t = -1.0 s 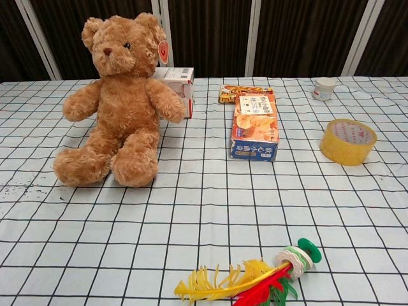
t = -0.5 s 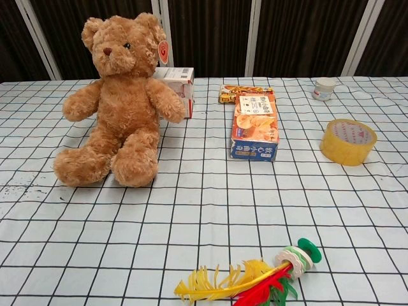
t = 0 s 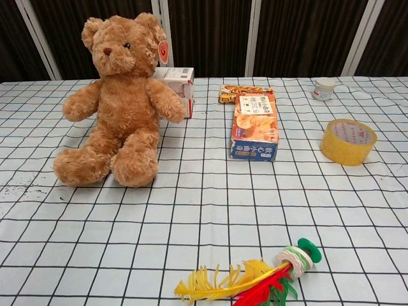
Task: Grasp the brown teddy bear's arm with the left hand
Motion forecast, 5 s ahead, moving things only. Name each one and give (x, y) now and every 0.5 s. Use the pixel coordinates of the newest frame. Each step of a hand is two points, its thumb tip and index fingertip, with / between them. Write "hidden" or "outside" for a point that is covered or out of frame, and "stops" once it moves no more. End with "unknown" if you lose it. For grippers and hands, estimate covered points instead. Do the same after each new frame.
black robot hand with orange thumb: outside outside (22, 78)/(19, 69) (57, 101)/(53, 93) (97, 100)/(90, 92) (98, 101)/(91, 94) (94, 96)/(86, 91) (91, 90)/(83, 86) (91, 86)/(83, 83) (92, 92)/(84, 89) (92, 96)/(85, 93)

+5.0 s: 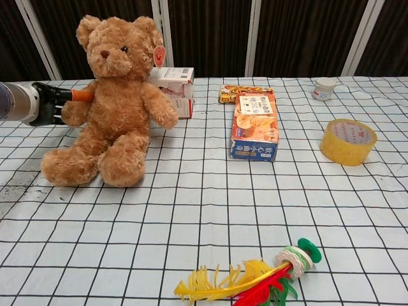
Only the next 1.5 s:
black robot hand with orange thumb: (92, 96)/(85, 93) (99, 89)/(91, 85) (103, 92)/(94, 84) outside

